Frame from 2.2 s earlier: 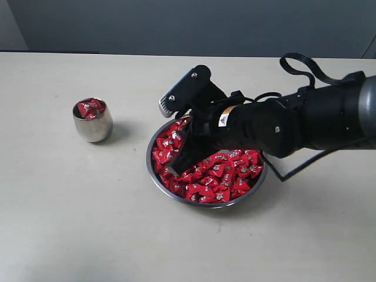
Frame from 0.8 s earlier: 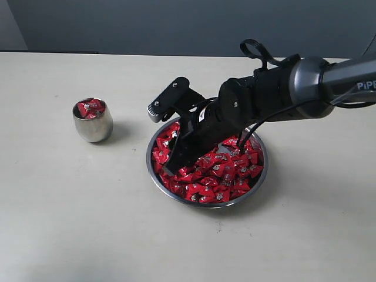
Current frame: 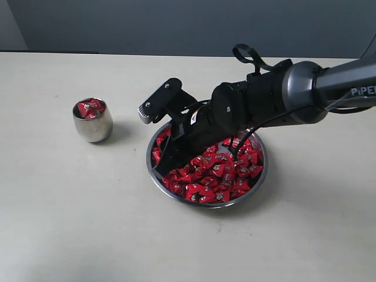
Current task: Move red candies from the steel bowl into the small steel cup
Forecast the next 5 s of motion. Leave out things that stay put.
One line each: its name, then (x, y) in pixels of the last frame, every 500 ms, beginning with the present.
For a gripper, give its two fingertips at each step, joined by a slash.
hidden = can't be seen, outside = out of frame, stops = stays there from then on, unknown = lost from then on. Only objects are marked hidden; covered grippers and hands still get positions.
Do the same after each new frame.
red wrapped candy: (184, 163) hidden hidden (184, 163) hidden (184, 145) (151, 92) (110, 77) (98, 85) (88, 92) (87, 92)
robot's right gripper: (162, 160)/(177, 143) (165, 172)/(179, 155) (169, 166)/(175, 159) (164, 146)/(170, 139) (185, 160)/(189, 152) (185, 147)/(188, 140) (141, 94)/(146, 89) (98, 83)/(104, 78) (85, 90)/(91, 85) (82, 100)/(88, 96) (78, 101)/(84, 96)

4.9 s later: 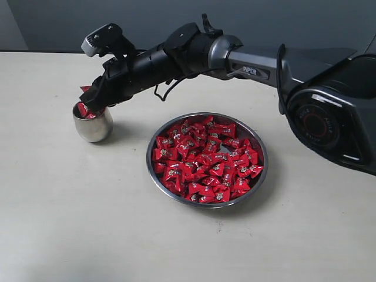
red wrapped candy: (88, 93) (82, 90) hidden hidden hidden (89, 108) stops
robot's right gripper: (80, 100)/(86, 96) (75, 95)/(81, 90) (77, 104)/(83, 99) (75, 107)/(85, 97) (73, 108)/(87, 94) (76, 72)/(78, 70) (133, 66)/(133, 66) (210, 76)/(210, 76) (278, 82)/(278, 82) (286, 78)/(286, 78) (285, 82)/(286, 82)

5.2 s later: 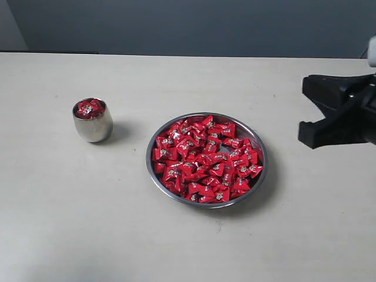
robot's right gripper: (308, 84)/(308, 84) outside outside outside outside outside outside stops

